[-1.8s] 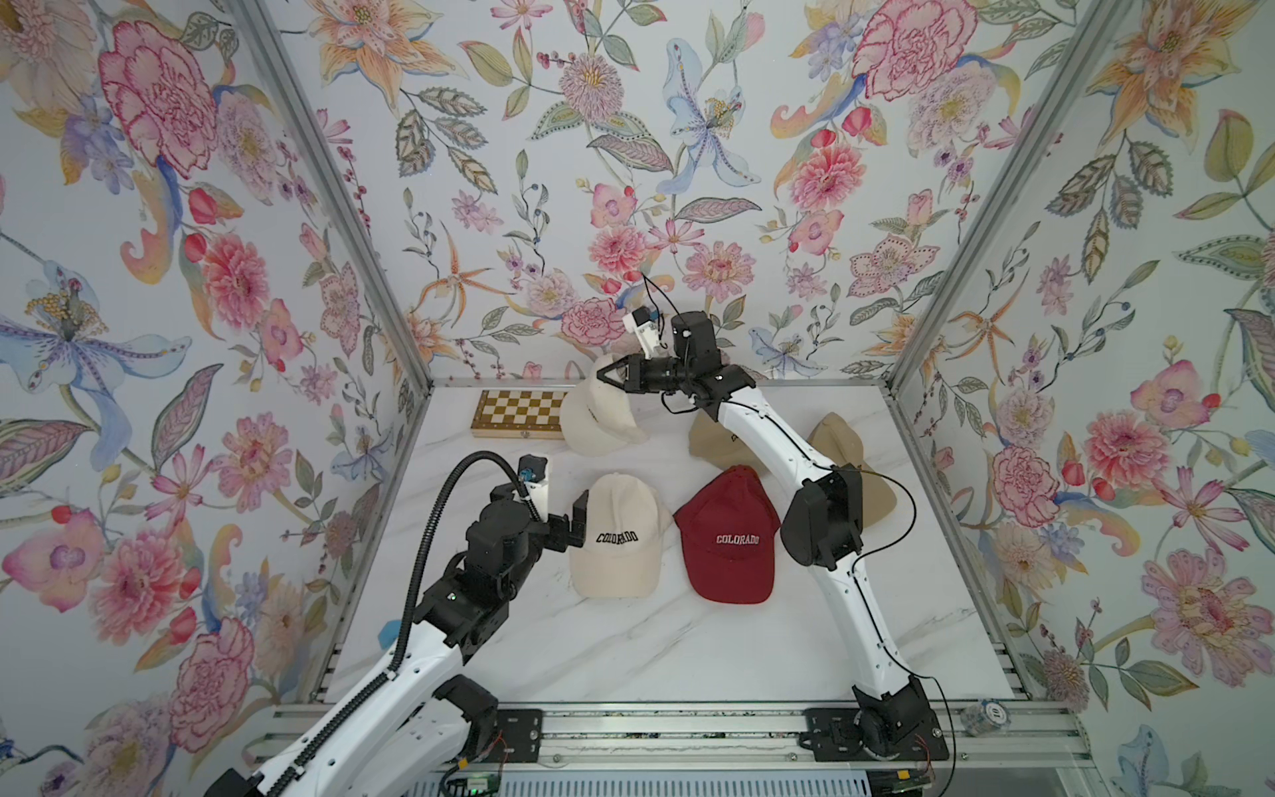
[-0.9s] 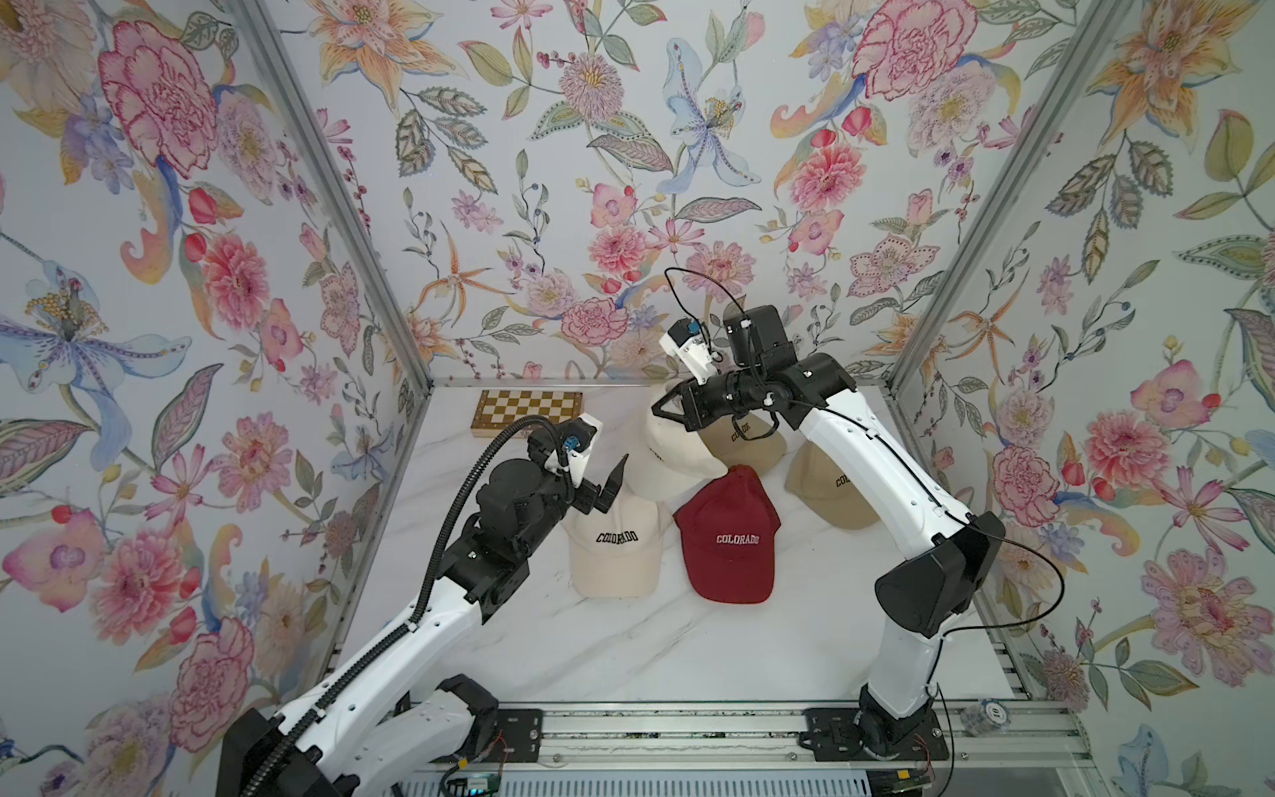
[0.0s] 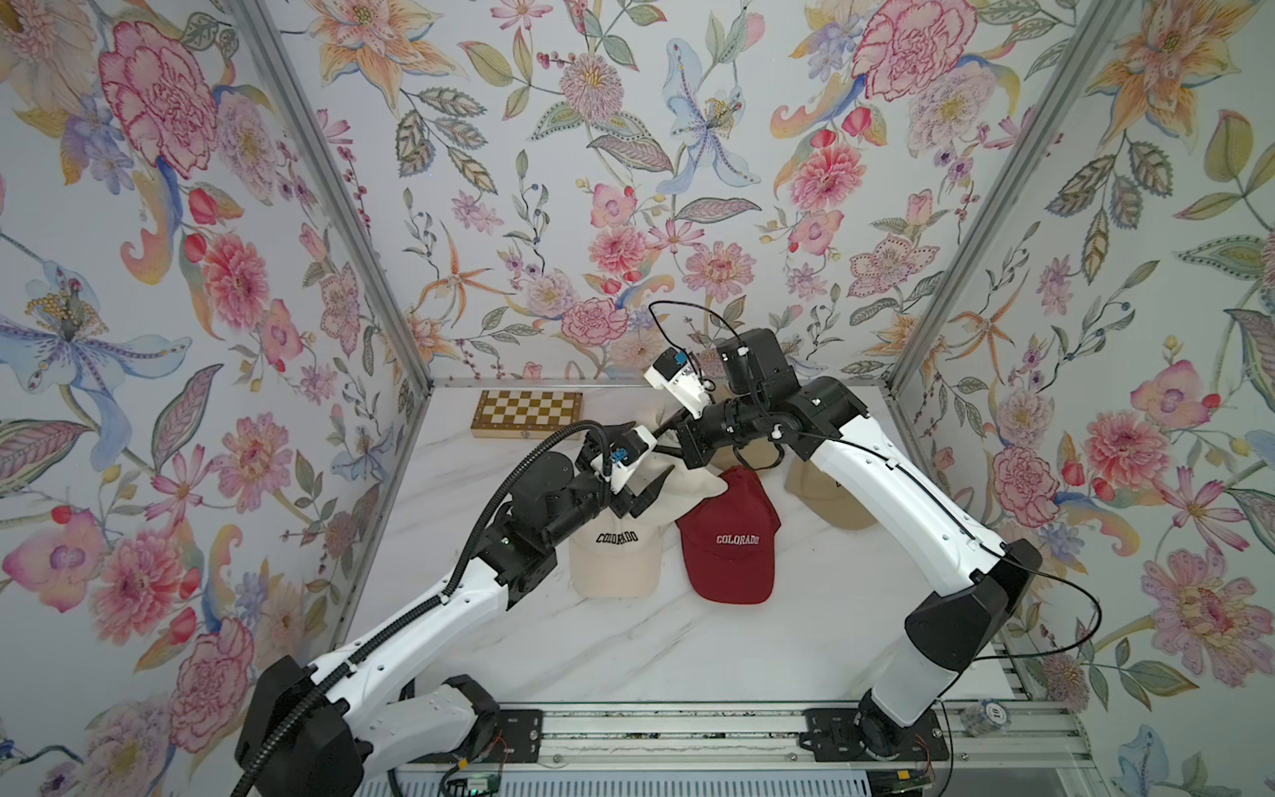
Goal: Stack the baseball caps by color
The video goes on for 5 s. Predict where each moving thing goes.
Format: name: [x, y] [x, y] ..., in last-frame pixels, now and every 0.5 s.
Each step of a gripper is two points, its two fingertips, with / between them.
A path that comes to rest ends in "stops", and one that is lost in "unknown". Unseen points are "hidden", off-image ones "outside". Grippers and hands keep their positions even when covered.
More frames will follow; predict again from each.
cream baseball cap: [673, 482] [677, 484] [681, 484] [677, 483] [658, 474] [624, 457] [623, 506] [621, 529] [618, 537] stops
robot's left gripper: [637, 426]/[673, 467] [656, 436]/[675, 460] [660, 441]/[671, 455] [657, 442]/[666, 452] [649, 439]/[650, 440] [601, 408]/[603, 408] [613, 471]/[615, 471] [618, 490]/[619, 491] [618, 501]/[620, 502] [614, 503]/[615, 503] [603, 506]/[625, 509]
robot's right gripper: [647, 444]/[647, 443] [648, 448]/[648, 447] [649, 450]/[650, 449] [642, 454]/[651, 442] [662, 439]/[689, 411] [709, 436]/[745, 419] [725, 442]/[761, 428] [735, 442]/[770, 429] stops

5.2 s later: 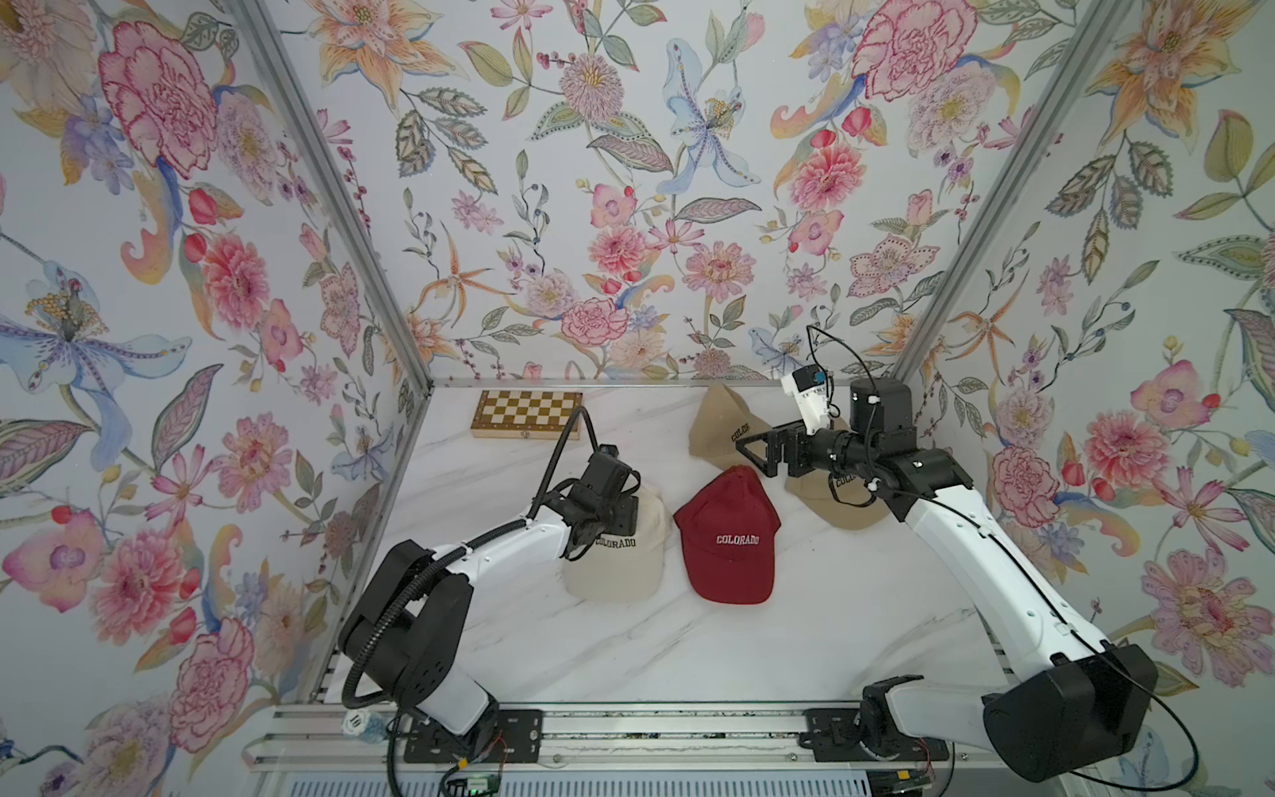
tan baseball cap: [735, 430] [735, 430] [735, 430] [735, 430] [735, 430] [735, 430] [735, 430] [734, 429] [719, 383] [706, 349] [694, 384]
robot's left gripper: [597, 507]/[632, 510] [586, 511]/[635, 515] [578, 431]/[632, 446] [612, 422]/[657, 454] [664, 340]/[701, 361] [684, 385]/[715, 395] [698, 393]/[723, 400] [713, 406]/[714, 406] [716, 373]/[717, 373] [711, 303]/[712, 304] [692, 360]/[693, 361]
robot's right gripper: [738, 444]/[773, 432] [739, 444]/[775, 433] [748, 408]/[787, 407] [762, 396]/[807, 401] [787, 419]/[837, 424] [792, 463]/[841, 469] [795, 478]/[844, 484] [794, 478]/[843, 484] [791, 484]/[836, 491] [775, 433]/[798, 444] [751, 422]/[754, 427]

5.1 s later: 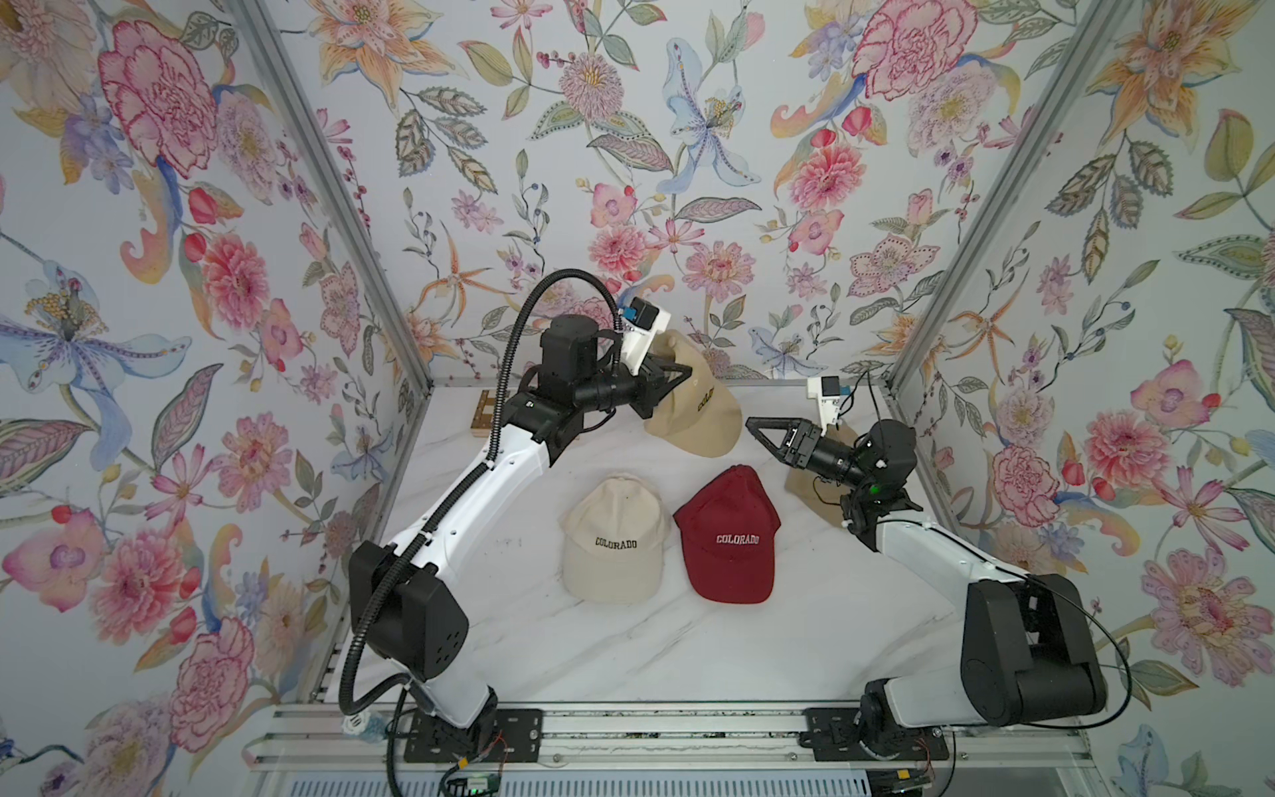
tan baseball cap: [691, 397] [690, 400] [693, 410] [695, 414] [701, 418] [707, 420] [670, 426] [649, 448] [649, 468] stops
robot's left gripper: [691, 371]/[691, 371] [683, 376]/[684, 376] [684, 404]/[684, 405] [657, 405]/[679, 429] [654, 407]/[665, 419] [656, 413]/[660, 418] [657, 406]/[658, 408] [651, 373]/[653, 375] [666, 419]/[668, 421] stops
robot's right gripper: [748, 422]/[750, 427] [736, 428]/[738, 437] [723, 427]/[722, 432] [736, 423]/[736, 424] [743, 428]/[743, 428] [748, 427]/[748, 427] [749, 423]/[755, 424] [730, 423]/[761, 404] [673, 457]/[701, 414] [659, 442]/[681, 407] [662, 435]/[669, 422]

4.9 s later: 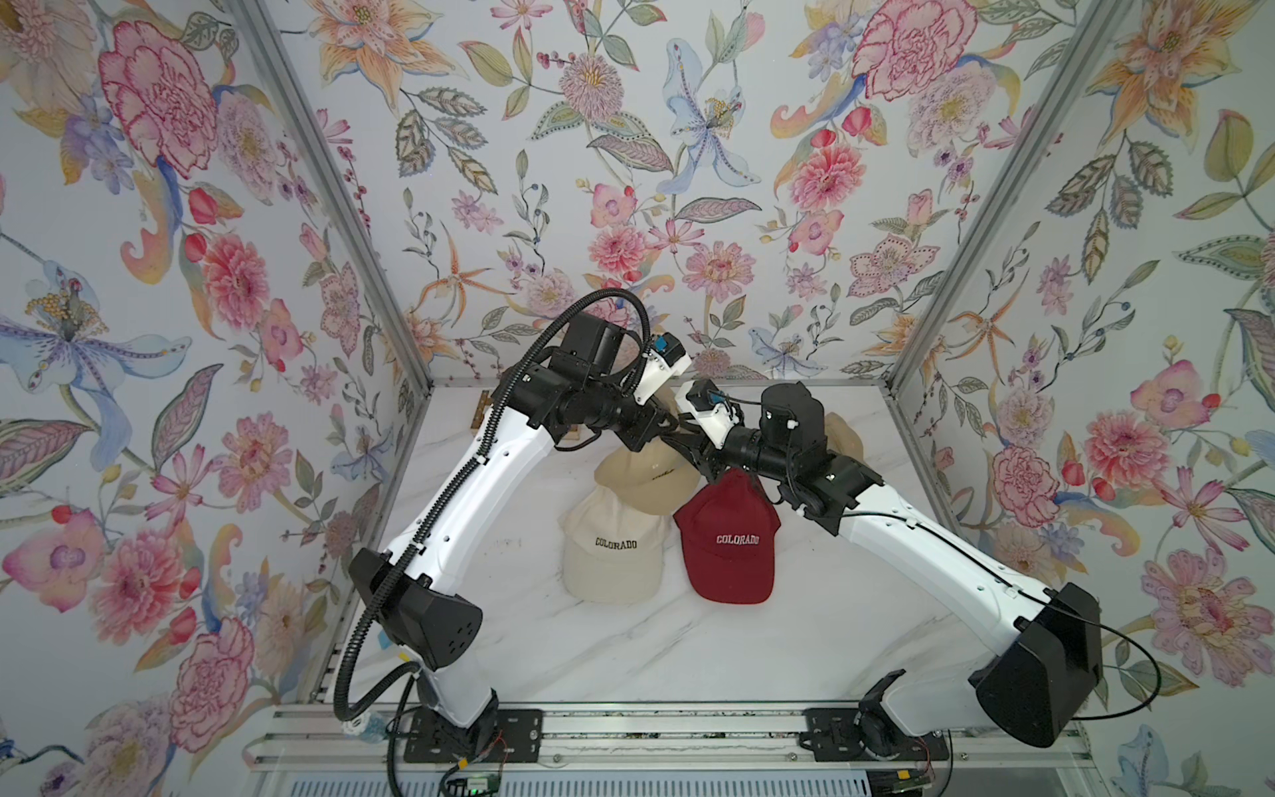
tan baseball cap: [651, 464] [655, 460] [660, 442] [670, 402] [674, 420] [674, 442] stops
robot's left gripper: [675, 424]/[677, 426] [673, 421]/[675, 424] [571, 342]/[628, 374] [532, 413]/[590, 430] [540, 431]/[596, 447] [546, 430]/[601, 447] [551, 432]/[605, 449] [571, 430]/[621, 451] [598, 425]/[643, 451] [596, 431]/[641, 457] [603, 435]/[648, 463]
robot's right gripper: [660, 436]/[670, 420] [665, 432]/[666, 430] [672, 395]/[674, 393] [686, 353]/[688, 353] [684, 382]/[686, 382] [682, 405]/[684, 406] [666, 403]/[703, 405] [785, 363]/[832, 371] [878, 484]/[909, 521] [869, 495]/[892, 533] [865, 499]/[885, 534]

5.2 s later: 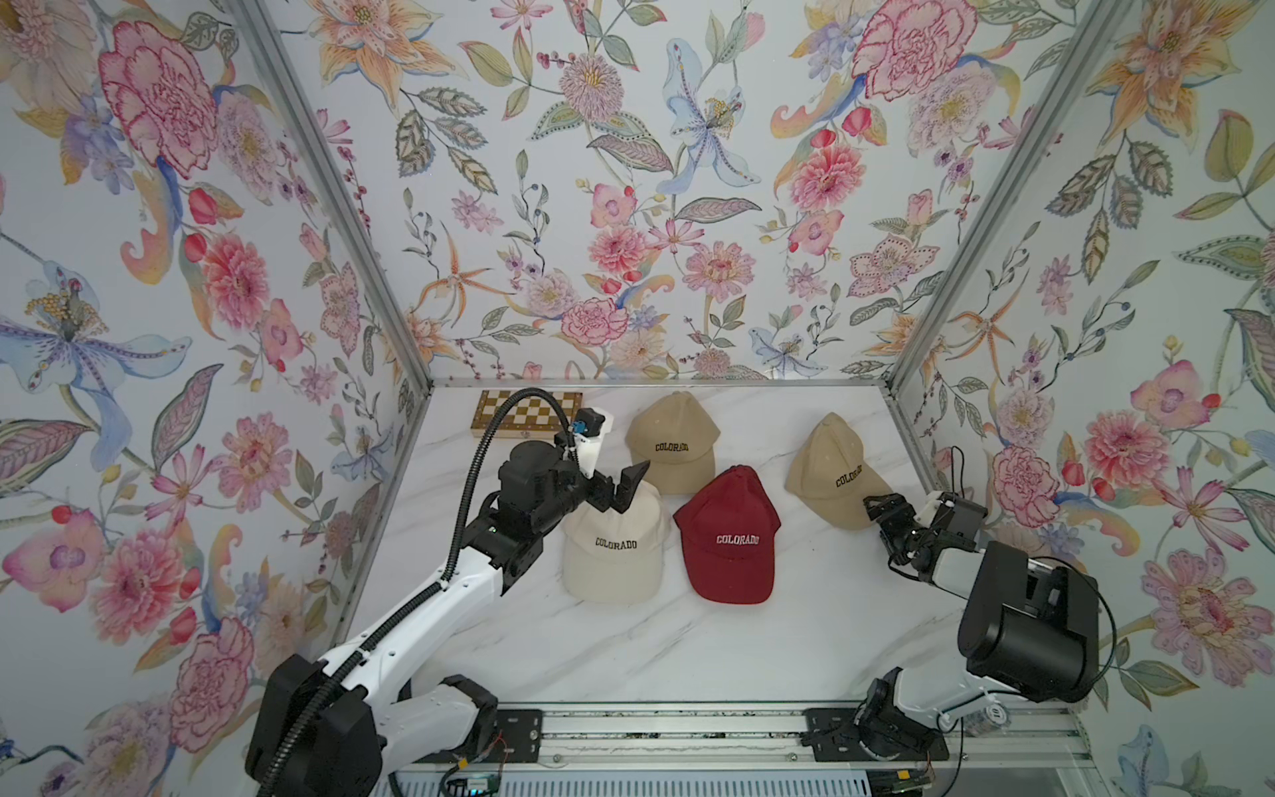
tan baseball cap: [839, 474] [839, 474] [839, 470] [806, 434] [773, 398] [749, 377] [737, 377] [730, 379] [726, 382] [727, 384] [711, 428]
robot's left gripper: [604, 436]/[649, 464] [607, 439]/[650, 467] [608, 432]/[652, 460] [619, 416]/[663, 445] [659, 380]/[697, 408] [680, 384]/[706, 410] [658, 397]/[693, 418] [671, 390]/[696, 420] [676, 399]/[686, 413] [676, 406]/[680, 411] [679, 411]/[680, 412]
robot's right gripper: [866, 500]/[882, 530] [861, 506]/[869, 521] [867, 504]/[868, 505] [903, 448]/[904, 449] [840, 400]/[840, 400] [807, 406]/[807, 406] [802, 404]/[803, 404] [790, 409]/[791, 408] [788, 406]/[788, 406] [788, 404]/[789, 404] [793, 399]/[806, 396]

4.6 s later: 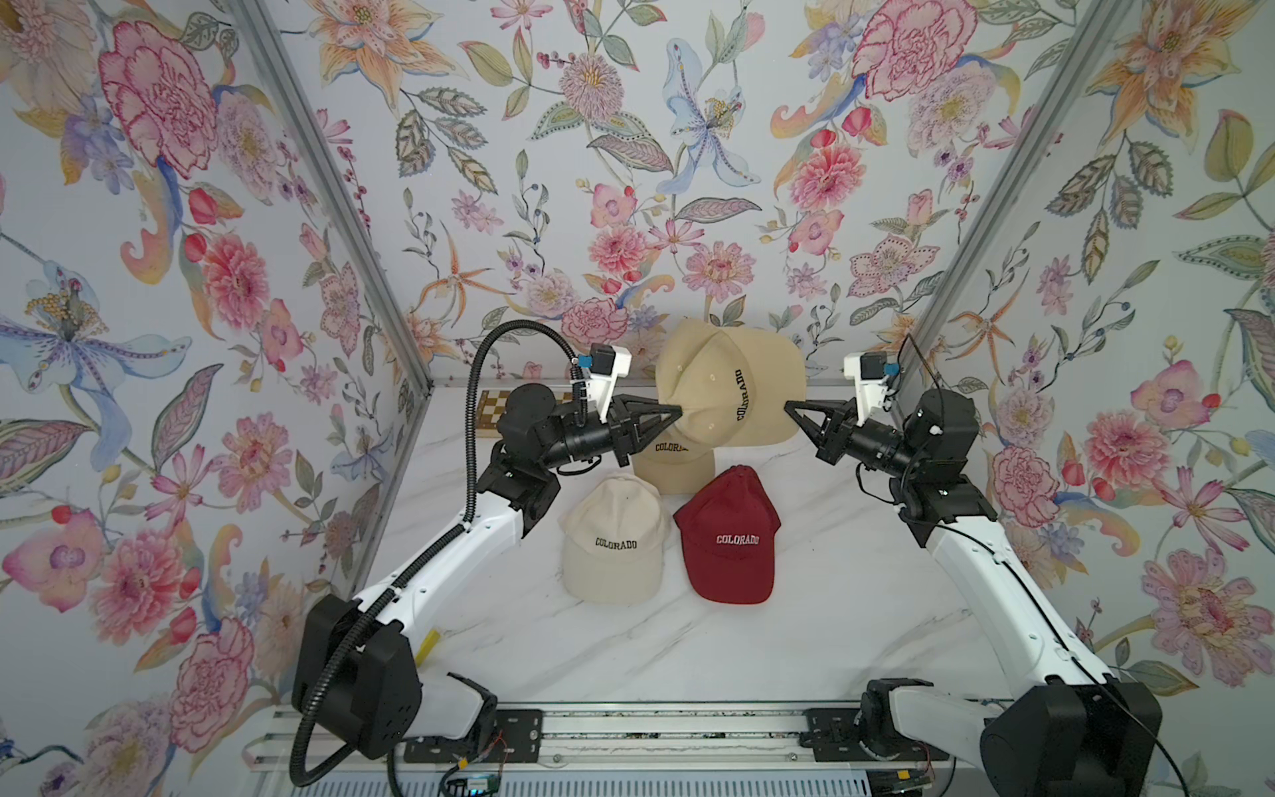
tan baseball cap: [727, 385] [706, 431] [683, 446] [674, 475] [675, 484] [678, 483] [693, 467] [679, 418] [671, 412] [673, 434] [670, 445]
robot's left gripper: [677, 408]/[679, 411] [679, 408]/[680, 410] [671, 420]/[673, 421] [680, 450]/[682, 452] [689, 458]/[690, 460] [686, 457]/[688, 459] [665, 410]/[693, 433] [507, 395]/[576, 411] [522, 437]/[584, 450] [540, 439]/[599, 456] [556, 441]/[612, 461]
robot's right gripper: [788, 404]/[789, 404] [796, 399]/[815, 397] [757, 433]/[788, 399] [680, 490]/[696, 433] [675, 474]/[686, 435] [676, 462]/[677, 460] [685, 452]/[685, 449] [687, 349]/[690, 348] [683, 371]/[685, 372] [682, 388]/[684, 389] [673, 396]/[683, 398]

